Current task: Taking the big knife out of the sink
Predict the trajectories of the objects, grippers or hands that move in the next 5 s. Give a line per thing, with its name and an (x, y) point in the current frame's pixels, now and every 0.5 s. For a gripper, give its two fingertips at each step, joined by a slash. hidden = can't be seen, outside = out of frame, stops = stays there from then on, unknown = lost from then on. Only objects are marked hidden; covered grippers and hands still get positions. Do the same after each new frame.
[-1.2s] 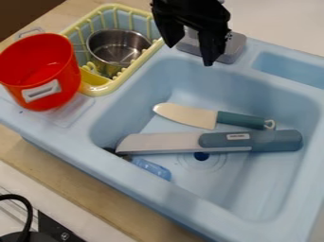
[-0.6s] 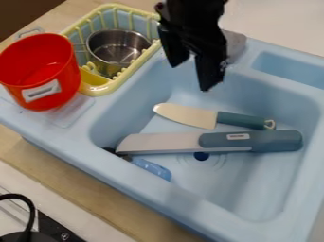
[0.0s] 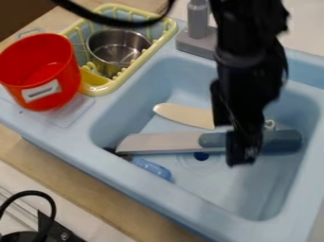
big knife with grey-blue handle: (212, 142) (214, 146) (217, 151) (215, 139) (210, 119) (213, 95) (242, 99) (263, 91) (265, 65) (264, 62) (261, 67)
spoon with blue handle: (140, 164) (144, 165) (147, 167) (143, 166) (138, 164) (152, 172) (166, 179) stops
black robot gripper: (219, 125)/(234, 165) (213, 140)/(225, 179) (211, 142)/(221, 174) (212, 131)/(221, 153) (208, 111)/(217, 133) (204, 86)/(216, 103) (238, 85)/(253, 103) (274, 72)/(287, 93) (288, 42)/(299, 64) (294, 43)/(303, 64) (288, 54)/(298, 76)

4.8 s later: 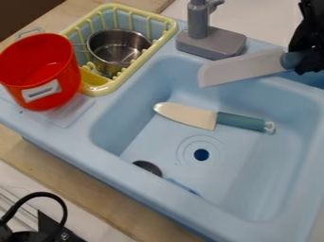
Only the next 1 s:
black robot gripper: (292, 53)/(300, 73) (283, 57)/(293, 80) (261, 47)/(285, 86)

